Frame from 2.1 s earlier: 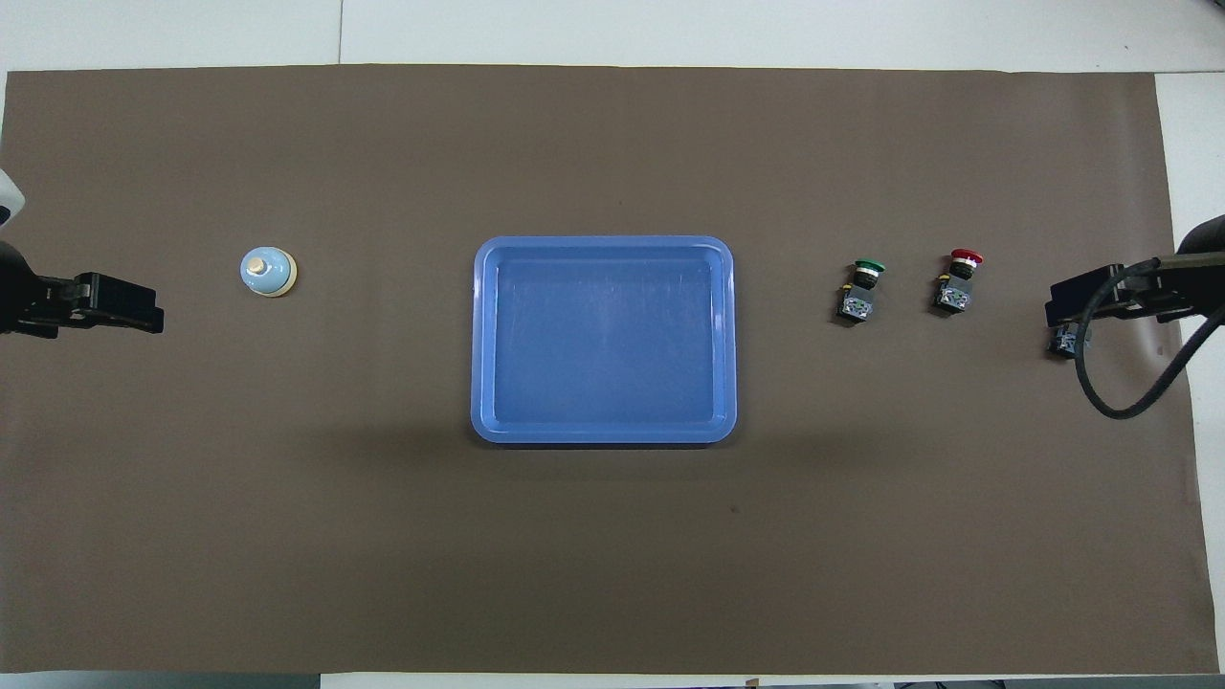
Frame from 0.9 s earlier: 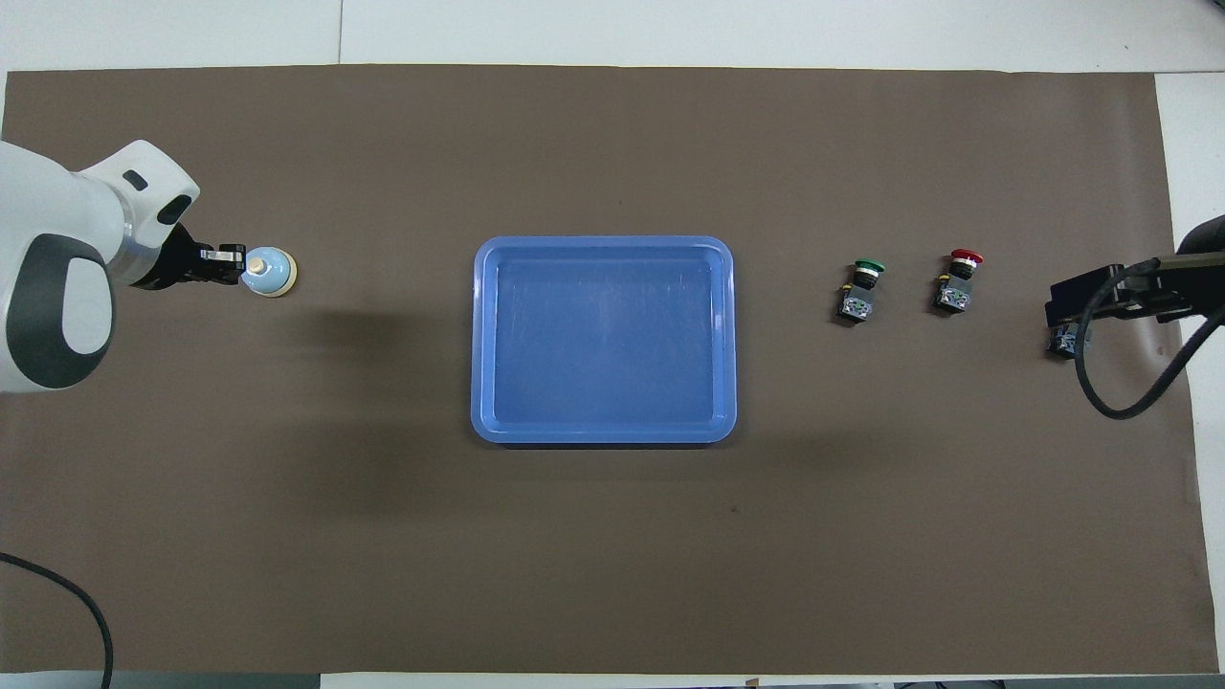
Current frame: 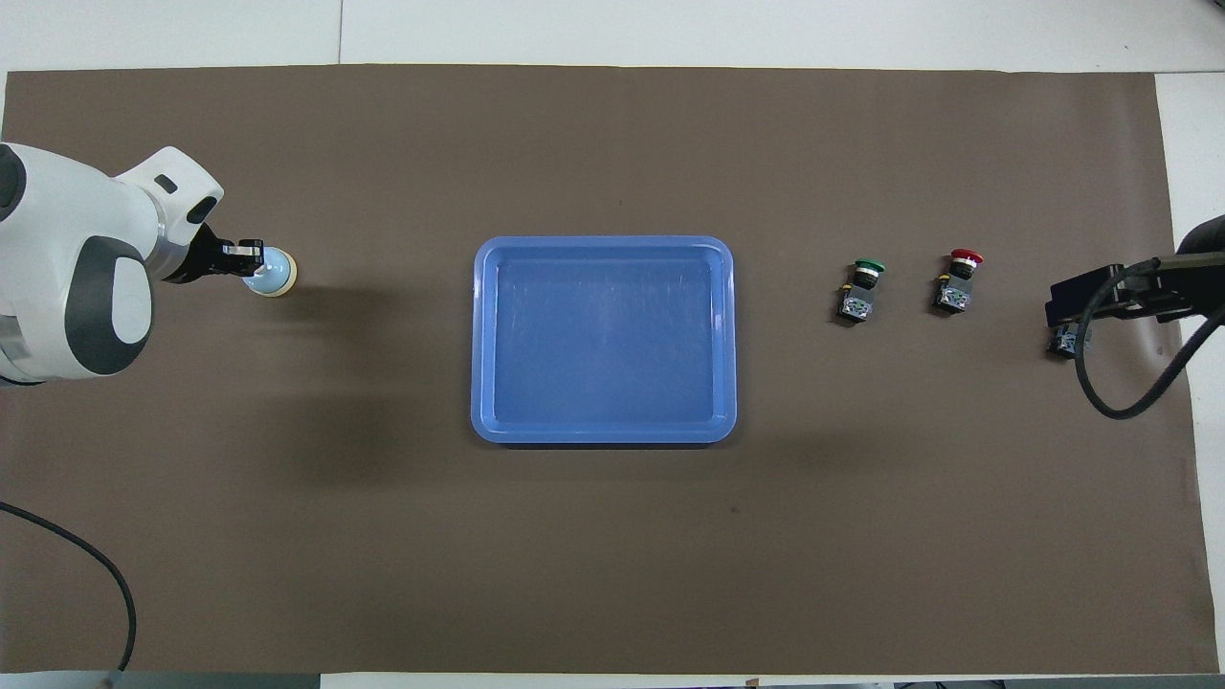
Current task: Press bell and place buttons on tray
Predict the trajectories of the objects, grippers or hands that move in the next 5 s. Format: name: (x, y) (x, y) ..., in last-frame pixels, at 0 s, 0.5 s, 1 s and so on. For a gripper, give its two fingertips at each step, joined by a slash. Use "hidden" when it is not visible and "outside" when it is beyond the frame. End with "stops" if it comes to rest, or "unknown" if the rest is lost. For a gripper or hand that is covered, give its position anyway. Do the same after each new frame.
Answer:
robot's left gripper: (251, 268)/(251, 268) (260, 264)/(259, 264) (218, 260)/(214, 261) (150, 275)/(70, 282) (152, 307)/(56, 313) (154, 302)/(59, 308) (165, 317)/(72, 322) (158, 316)/(64, 321) stops
robot's right gripper: (1159, 311)/(1055, 316) (1159, 311)/(1055, 316) (1159, 311)/(1055, 316) (1159, 311)/(1055, 316) (1159, 311)/(1055, 316) (1159, 311)/(1055, 316) (1159, 318)/(1055, 322) (1124, 308)/(1021, 309) (1001, 313)/(909, 304) (911, 312)/(835, 300) (904, 328)/(835, 314)

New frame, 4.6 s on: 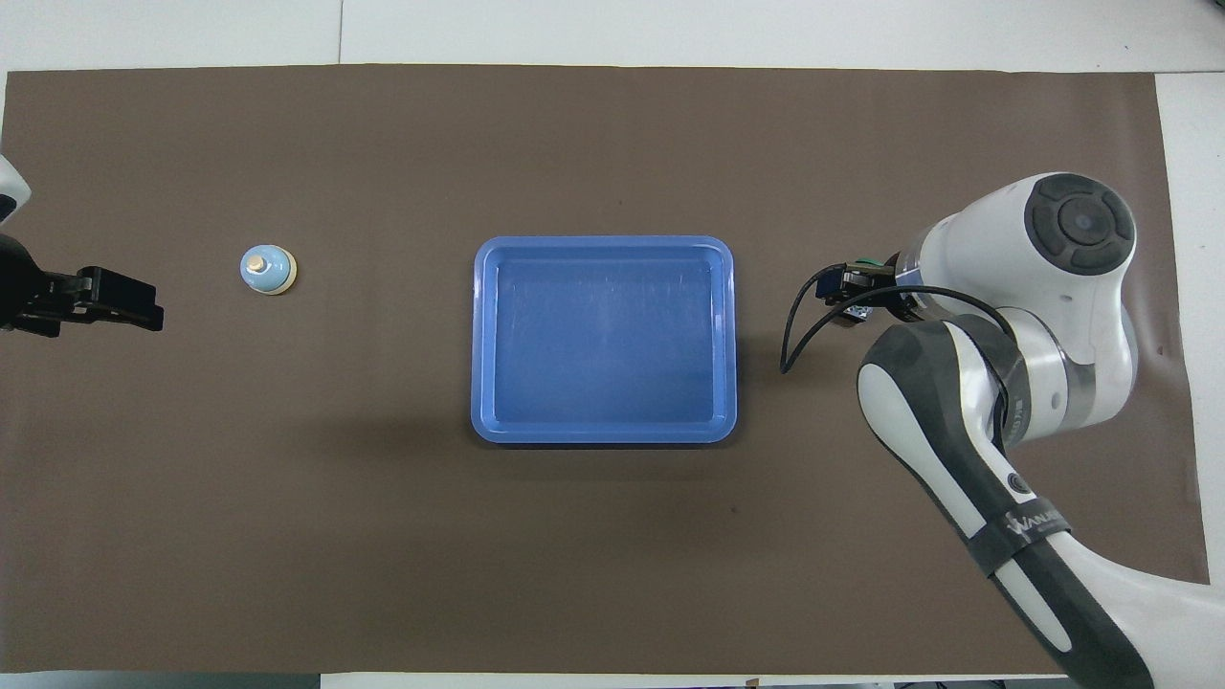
green-capped push button: (861, 291) (861, 291) (861, 291) (861, 291) (862, 288) (843, 273) (764, 270) (676, 319) (672, 331) hidden hidden
robot's right gripper: (907, 315)/(833, 302) (902, 328)/(834, 313) (890, 320)/(827, 305) (889, 315)/(828, 300) (871, 309)/(843, 302) (872, 290)/(843, 283) (763, 292)/(731, 284) (695, 336)/(665, 330) (693, 358)/(664, 353) (692, 365)/(663, 361) (711, 370)/(651, 358)

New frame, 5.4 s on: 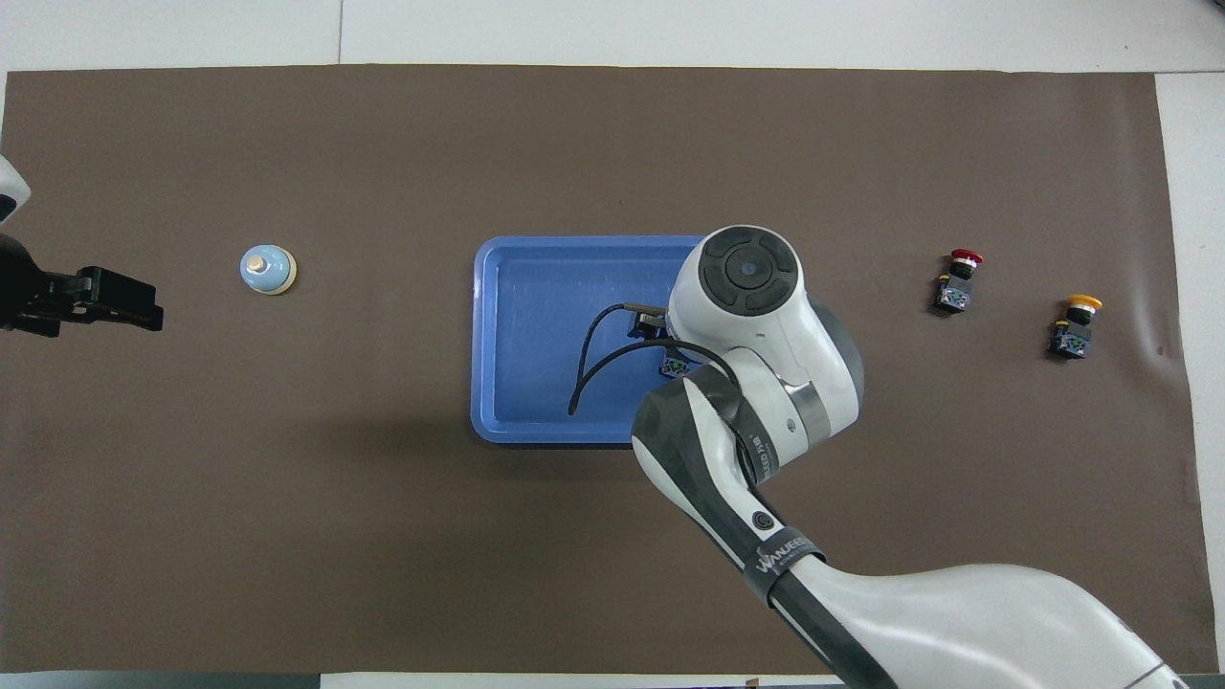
red-capped push button: (957, 281) hidden (957, 281) (957, 281) (957, 281) (946, 273) (856, 265) (745, 268) hidden hidden hidden
robot's right gripper: (780, 322)/(707, 299) (940, 278)/(865, 257) (1020, 293)/(951, 273) (994, 306)/(930, 288) (977, 307)/(939, 298) (964, 300)/(935, 294) (854, 271)/(822, 267) (692, 320)/(660, 314) (616, 348)/(587, 342) (628, 362)/(600, 357) (642, 370)/(589, 355)

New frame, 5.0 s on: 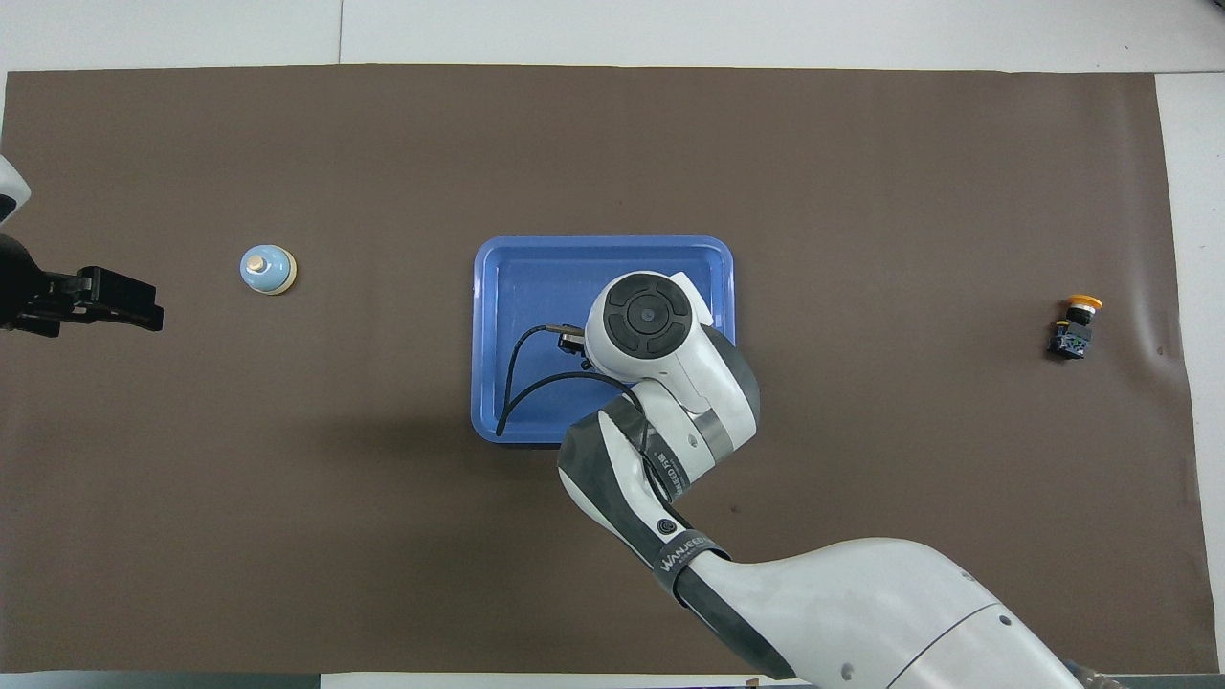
yellow-capped push button: (1076, 327) (1076, 327) (1076, 327) (1076, 327) (1076, 327) (1076, 327) (1076, 327) (1067, 325) (1014, 307) (951, 283) hidden
robot's right gripper: (640, 369)/(591, 357) (689, 332)/(620, 308) (904, 262)/(828, 236) (1073, 273)/(996, 258) (1120, 317)/(1047, 303) (1119, 336)/(1049, 322) (1110, 344)/(1043, 329) (1084, 340)/(1055, 333) (1028, 318)/(999, 313) (853, 294)/(822, 286) (674, 341)/(642, 331)

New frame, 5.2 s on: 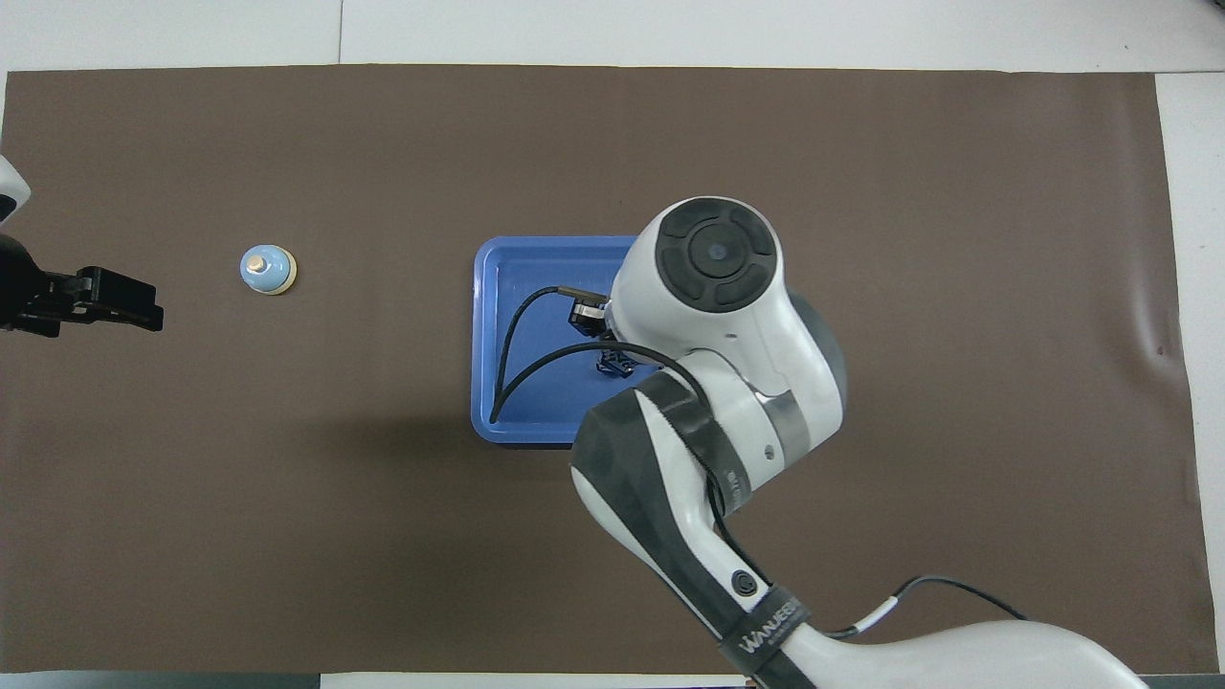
robot's right gripper: (630, 359)/(598, 349) (557, 392)/(528, 385) (570, 385)/(542, 378) (577, 378)/(549, 373) (574, 384)/(546, 381) (590, 387)/(522, 376) (625, 351)/(553, 331) (789, 288)/(707, 267) (953, 262)/(866, 258) (1116, 284)/(1016, 295) (1189, 312)/(1079, 321)

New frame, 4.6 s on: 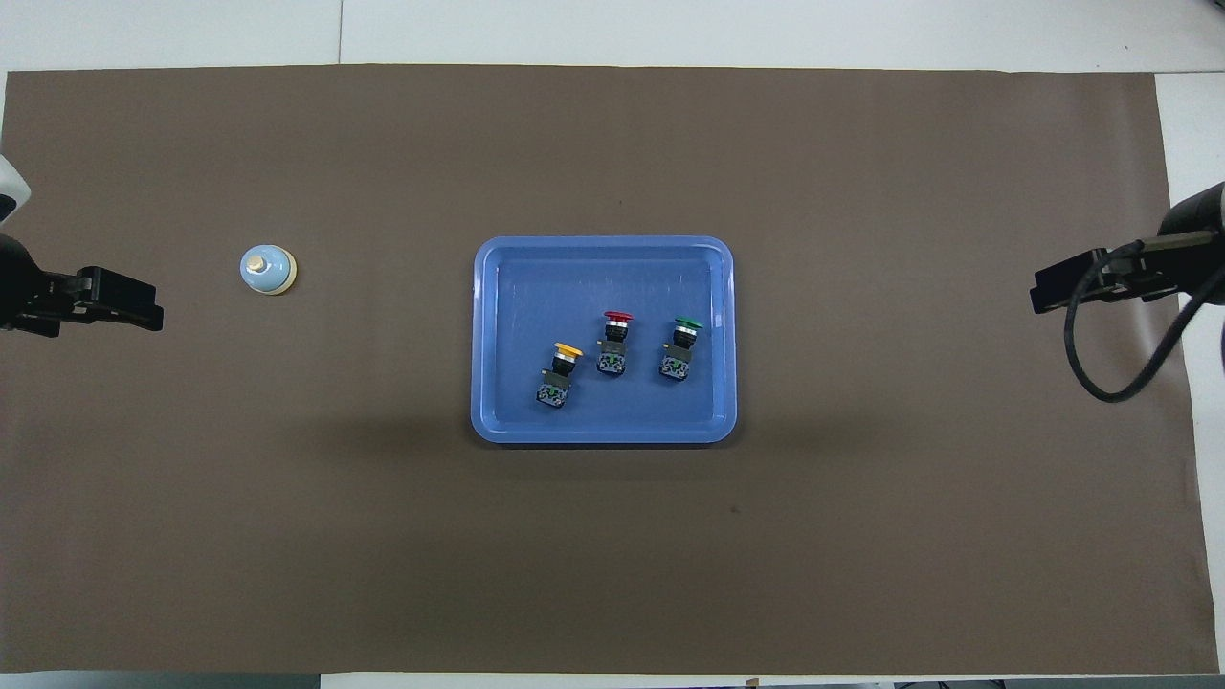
robot's left gripper: (153, 315)/(59, 322) (153, 315)/(59, 322) (153, 315)/(59, 322) (153, 315)/(59, 322) (153, 315)/(59, 322) (153, 315)/(59, 322) (159, 301)/(88, 306) (230, 269)/(229, 269) (251, 265)/(251, 265) (257, 261)/(257, 261) (184, 244)/(162, 246)
robot's right gripper: (1134, 289)/(1032, 300) (1187, 308)/(1077, 316) (1177, 307)/(1069, 315) stops

